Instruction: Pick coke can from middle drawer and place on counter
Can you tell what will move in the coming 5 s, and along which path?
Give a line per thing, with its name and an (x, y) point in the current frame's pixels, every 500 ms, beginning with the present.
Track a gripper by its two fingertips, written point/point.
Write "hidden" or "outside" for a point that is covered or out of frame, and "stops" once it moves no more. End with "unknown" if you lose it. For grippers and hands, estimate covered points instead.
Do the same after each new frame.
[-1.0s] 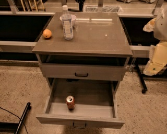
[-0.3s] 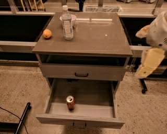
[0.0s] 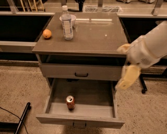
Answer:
robot gripper with cream fingers: (117, 51)/(116, 88) (105, 57)/(102, 94) (103, 58)/(99, 95) (89, 78)/(86, 110) (84, 86)/(80, 115) (81, 86)/(75, 114) (79, 86)/(71, 113) (77, 88)/(68, 113) (73, 89)/(65, 112) (70, 93)/(65, 105) (70, 93)/(67, 101)

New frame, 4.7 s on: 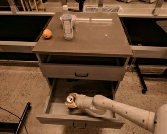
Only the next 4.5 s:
red coke can: (71, 102) (73, 99) (83, 91) (95, 75) (106, 59) (114, 47) (113, 36) (113, 34) (112, 35) (110, 36)
robot gripper with cream fingers: (69, 95)/(65, 103) (71, 91)/(68, 100) (80, 83)/(78, 92) (91, 66)/(89, 77) (102, 48)/(100, 60) (110, 36)/(108, 45) (110, 25)/(108, 31) (111, 24)/(108, 28) (110, 24)/(108, 28) (109, 25)/(106, 30)

